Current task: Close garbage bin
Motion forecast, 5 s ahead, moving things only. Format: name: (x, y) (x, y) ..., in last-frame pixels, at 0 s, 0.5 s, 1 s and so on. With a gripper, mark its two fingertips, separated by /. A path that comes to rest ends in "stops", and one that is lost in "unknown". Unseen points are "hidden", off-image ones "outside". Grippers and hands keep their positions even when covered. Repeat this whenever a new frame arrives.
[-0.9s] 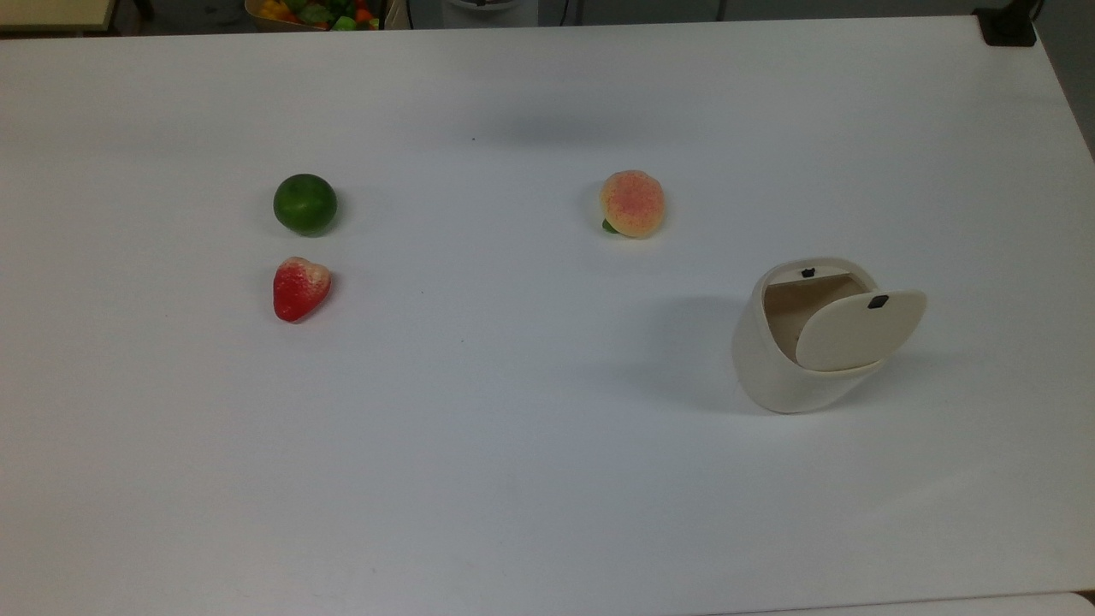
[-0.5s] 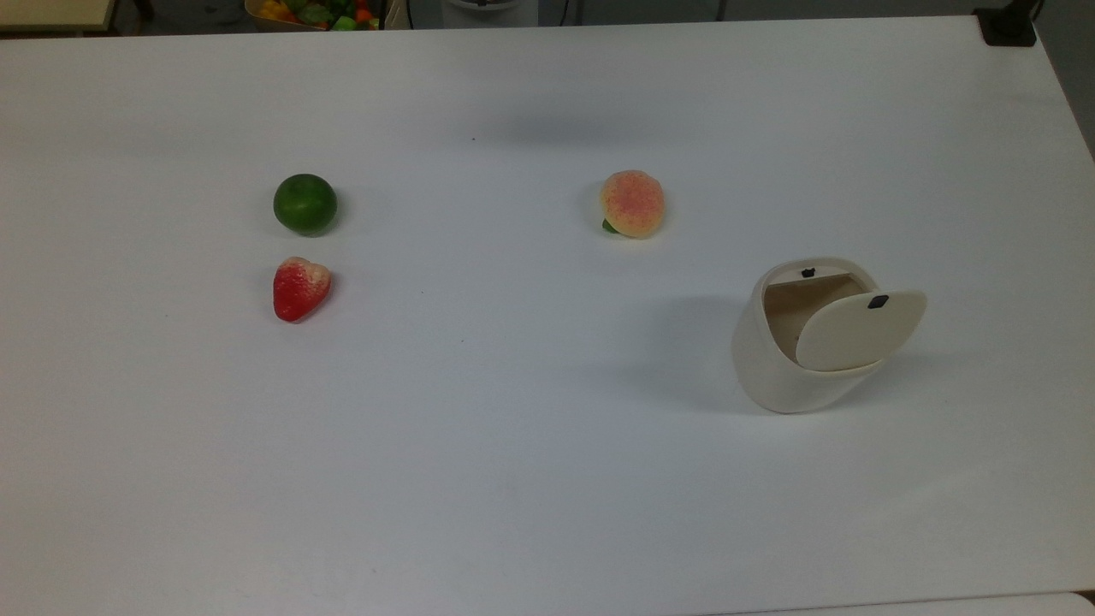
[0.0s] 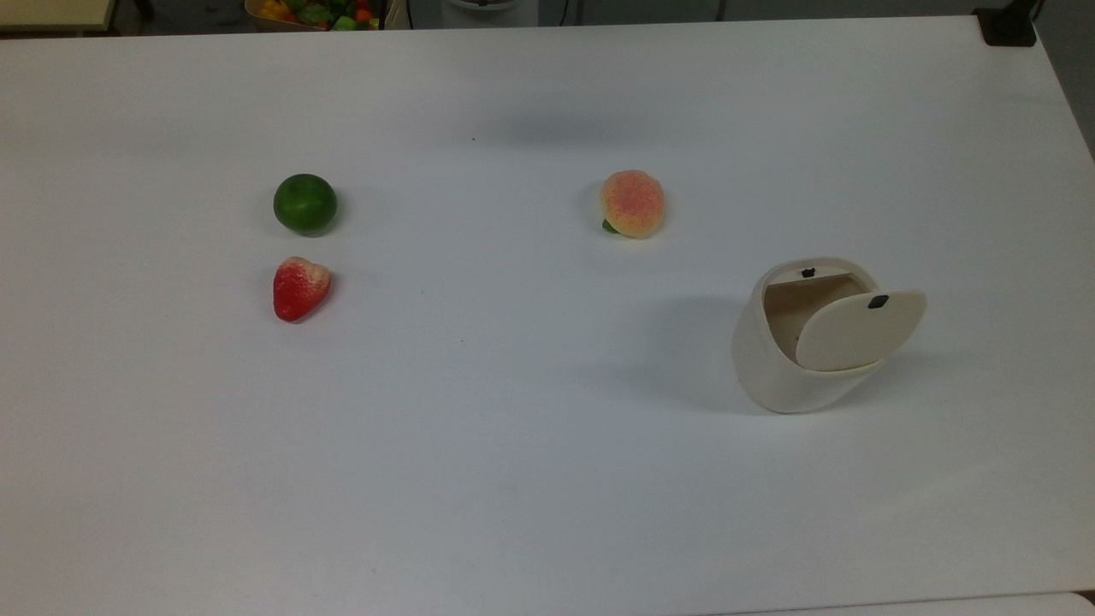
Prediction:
gripper: (381, 9)/(478, 3) (410, 26)/(456, 22) (434, 29)/(435, 29) (453, 51)/(453, 51) (527, 87)/(528, 87) (624, 145)/(625, 145) (717, 205)/(718, 204) (774, 264)/(775, 264) (826, 291)/(827, 291) (842, 323)/(843, 323) (857, 333)/(858, 333)

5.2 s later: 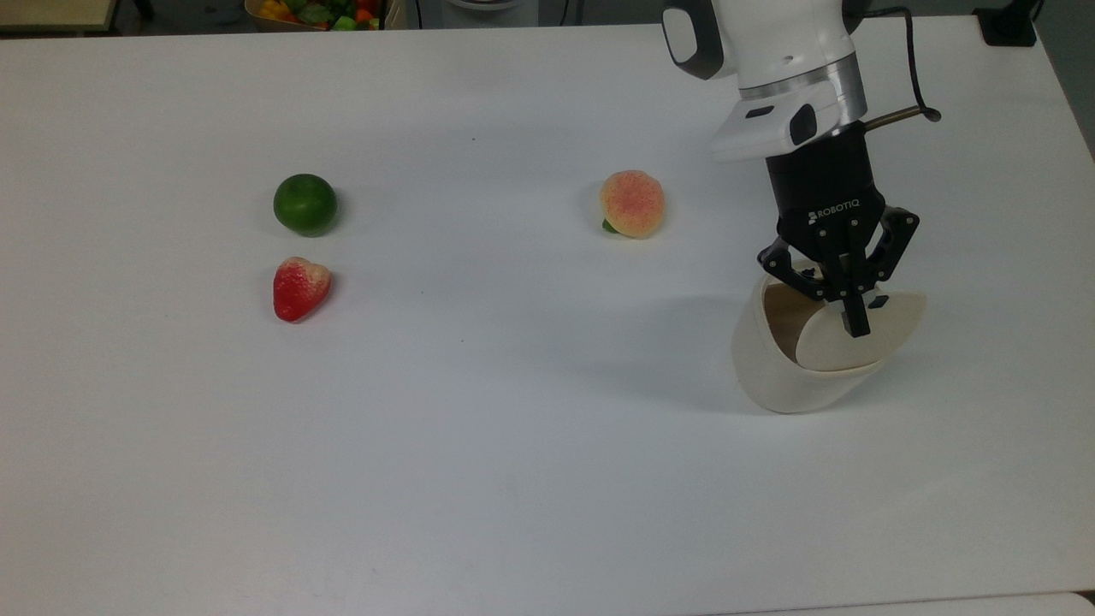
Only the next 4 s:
gripper: (860, 336)/(861, 335) (861, 337)/(862, 337) (864, 330)/(865, 329) (852, 312)/(853, 312) (811, 319)/(812, 318) (809, 318)/(809, 318) (779, 292)/(779, 292) (687, 178)/(695, 178) (535, 19)/(601, 16)

